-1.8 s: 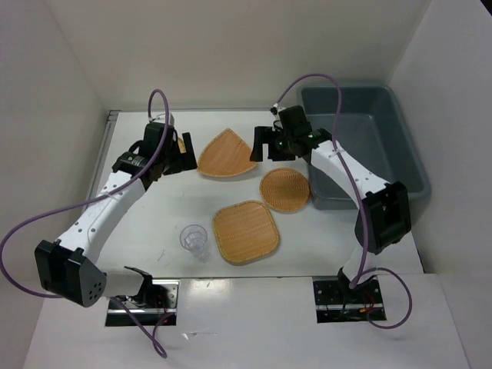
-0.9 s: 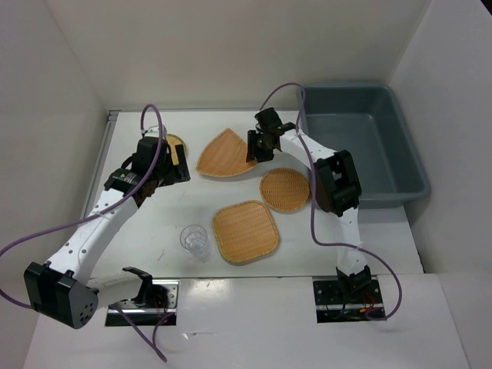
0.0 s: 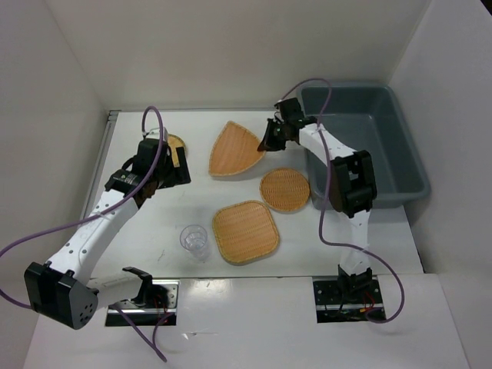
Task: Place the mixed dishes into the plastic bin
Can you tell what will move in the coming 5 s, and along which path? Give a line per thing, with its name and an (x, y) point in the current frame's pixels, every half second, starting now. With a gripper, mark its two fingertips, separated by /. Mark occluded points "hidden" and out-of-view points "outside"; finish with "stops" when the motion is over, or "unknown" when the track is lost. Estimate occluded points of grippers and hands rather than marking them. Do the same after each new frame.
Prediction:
fan-shaped wicker tray: (235, 150) (322, 108) (349, 119) (341, 138) stops
square wicker tray: (246, 232) (246, 232) (246, 232) (246, 232) (246, 232) (246, 232) (246, 232) (246, 232) (251, 234) (249, 225) (246, 216)
robot's left gripper: (160, 178)/(187, 174) (163, 183)/(190, 179) (165, 185)/(191, 181) (166, 186)/(191, 181) (166, 186)/(192, 182) (168, 186)/(194, 181) (198, 196)/(218, 197) (212, 216)/(226, 215) (222, 221)/(226, 220) (226, 214)/(228, 214) (225, 198)/(227, 198)
robot's right gripper: (260, 149)/(260, 149) (349, 90)/(349, 90) (371, 134)/(371, 134) (362, 152)/(362, 152) (360, 151)/(360, 152) (361, 144)/(368, 153) (372, 108)/(381, 120) (362, 114)/(372, 125) (361, 119)/(372, 130) (360, 119)/(370, 130) (339, 121)/(350, 131)

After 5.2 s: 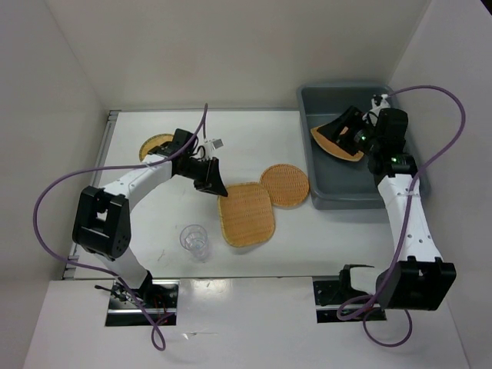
square wicker tray: (246, 214) (249, 204) (249, 185) (248, 165) (262, 150) (306, 122) (343, 126) (349, 128) (345, 129) (343, 133) (342, 135)
robot's left gripper: (226, 195)/(227, 194) (228, 185)/(229, 185) (220, 164)/(221, 164) (221, 149)/(222, 149) (218, 153)/(225, 144) (196, 150)/(206, 140) (195, 166)/(206, 156) (194, 169)/(206, 158) (194, 173)/(206, 162) (193, 173)/(206, 162) (195, 176)/(208, 166)
robot's right gripper: (319, 129)/(331, 138) (296, 146)/(308, 152) (282, 159)/(294, 163) (272, 163)/(280, 165) (269, 162)/(269, 162) (343, 113)/(344, 114) (369, 126)/(369, 126) (365, 130)/(365, 131) (360, 128)/(364, 133) (359, 135)/(366, 143) (362, 143)/(370, 151)

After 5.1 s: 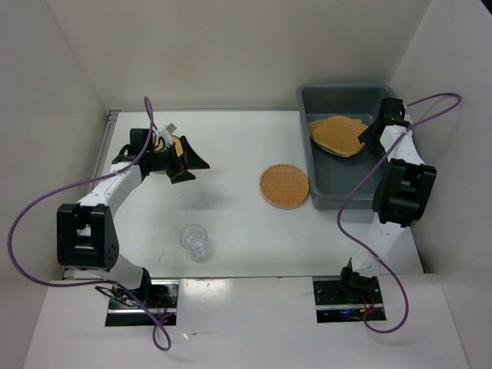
round orange wicker plate: (284, 185) (284, 185) (284, 185) (284, 185) (282, 184) (268, 173) (265, 153) (272, 144) (278, 147) (308, 139) (340, 132)
robot's left gripper: (197, 177)/(210, 167) (236, 189)/(248, 184) (242, 187)/(252, 180) (253, 187)/(260, 182) (267, 186)/(268, 185) (251, 171)/(251, 171) (246, 151)/(246, 151) (253, 145)/(253, 145) (257, 152)/(265, 137) (212, 145)/(220, 128) (192, 164)/(201, 146)
robot's right gripper: (363, 143)/(371, 151) (353, 107)/(365, 117) (334, 127)/(346, 135) (334, 133)/(346, 142) (335, 138)/(347, 147) (325, 141)/(338, 150) (303, 139)/(313, 146) (296, 138)/(301, 141) (297, 141)/(297, 141) (361, 110)/(361, 110) (366, 128)/(366, 128)

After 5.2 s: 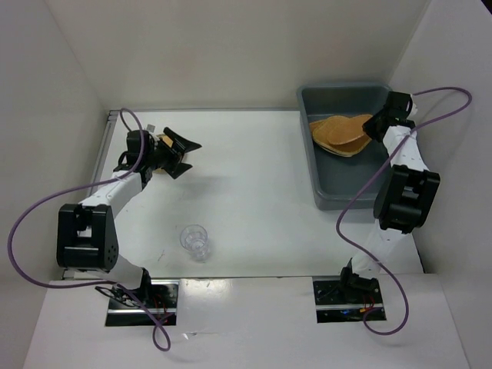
round yellow bamboo plate: (163, 152) (163, 152) (163, 152) (163, 152) (163, 152) (163, 152) (165, 149) (190, 138) (228, 136) (258, 146) (282, 134)
robot's left gripper: (191, 164)/(200, 146) (183, 164)/(191, 145) (177, 164)/(185, 144) (150, 169)/(160, 149) (139, 187)/(146, 167) (143, 177)/(144, 165) (153, 162)/(153, 160) (165, 149)/(165, 149) (230, 147)/(230, 147) (236, 145)/(236, 145) (240, 154)/(243, 133)
robot's right gripper: (366, 130)/(366, 130) (362, 127)/(363, 129) (360, 131)/(366, 139) (381, 113)/(391, 125) (370, 105)/(383, 117) (369, 113)/(382, 125) (371, 115)/(384, 126) (333, 118)/(348, 128) (281, 128)/(293, 135) (280, 137)/(290, 143) (279, 141)/(279, 141)

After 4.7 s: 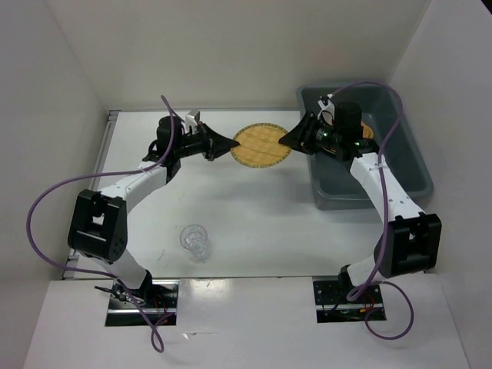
round yellow bamboo plate: (261, 145) (292, 128) (335, 125) (355, 130) (351, 126) stops
robot's left gripper: (239, 144)/(239, 144) (237, 151)/(240, 131) (206, 159)/(209, 138) (196, 166)/(198, 145) (193, 167)/(196, 146) (193, 171)/(197, 149) (173, 183)/(186, 165) (168, 191)/(183, 175) (167, 197)/(183, 181) stops
robot's right gripper: (280, 141)/(285, 145) (285, 138)/(285, 138) (374, 121)/(374, 121) (368, 135)/(368, 135) (366, 128)/(366, 128) (363, 126)/(370, 138) (362, 106)/(375, 118) (240, 190)/(253, 189) (212, 232)/(225, 228) (200, 227)/(212, 223) (209, 228)/(209, 228)

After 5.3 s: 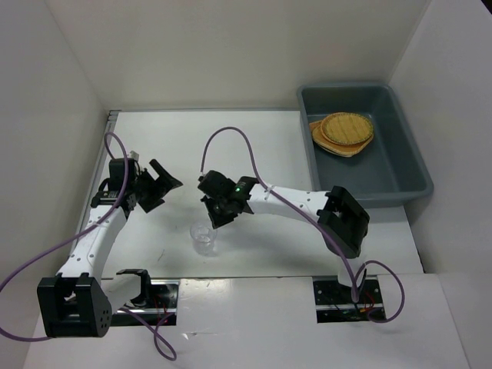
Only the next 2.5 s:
clear plastic cup: (204, 238) (315, 111) (362, 151) (355, 177) (353, 179) (352, 180)
robot's right gripper: (215, 226)/(215, 226) (329, 118)/(329, 118) (379, 172)/(379, 172) (368, 181)/(368, 181) (365, 167)/(379, 178) (327, 164)/(342, 171)

